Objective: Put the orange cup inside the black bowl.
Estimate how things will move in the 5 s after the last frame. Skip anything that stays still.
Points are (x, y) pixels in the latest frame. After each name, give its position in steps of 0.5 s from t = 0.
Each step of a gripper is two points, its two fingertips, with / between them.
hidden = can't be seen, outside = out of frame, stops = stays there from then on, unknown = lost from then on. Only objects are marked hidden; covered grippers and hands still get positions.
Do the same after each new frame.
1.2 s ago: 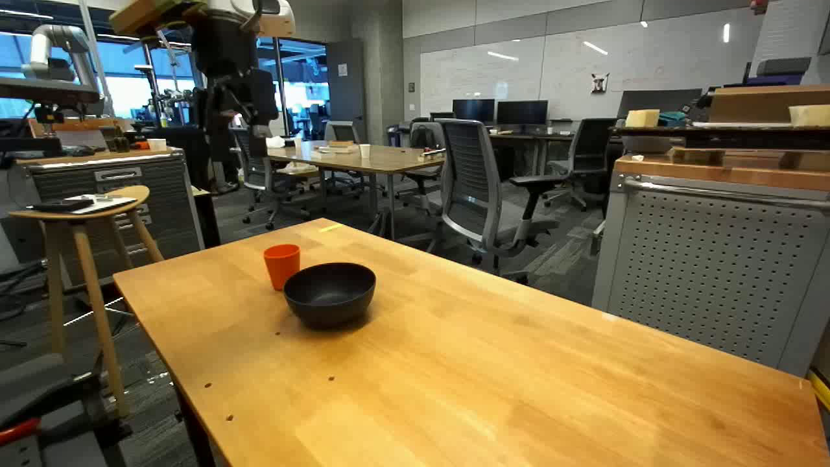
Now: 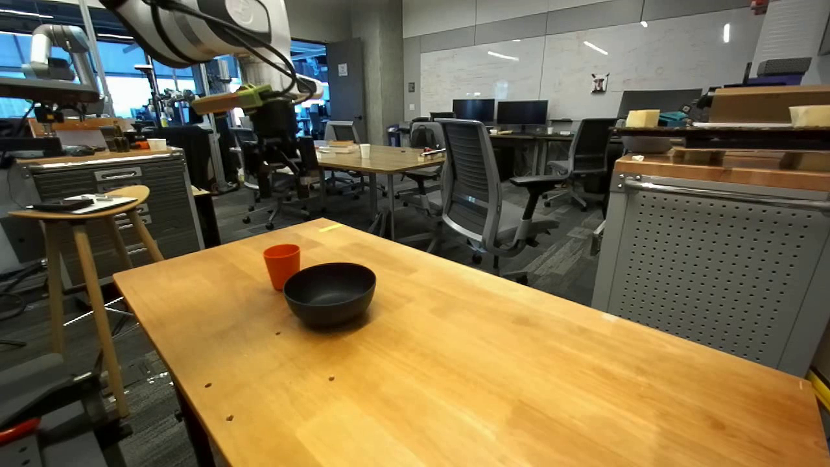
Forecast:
orange cup: (283, 267) (283, 267) (283, 267) (286, 267) (296, 259) (315, 237) (332, 230) (330, 255) (331, 271) (332, 286) (333, 287)
robot gripper: (266, 197)/(305, 198) (285, 231)/(318, 237) (286, 247)/(310, 258) (296, 258)/(308, 269) (305, 254)/(308, 257) (322, 228)/(324, 232) (337, 219)/(340, 223) (335, 243)/(338, 247) (335, 257)/(339, 261) (335, 270)/(340, 274) (321, 239)/(340, 247)

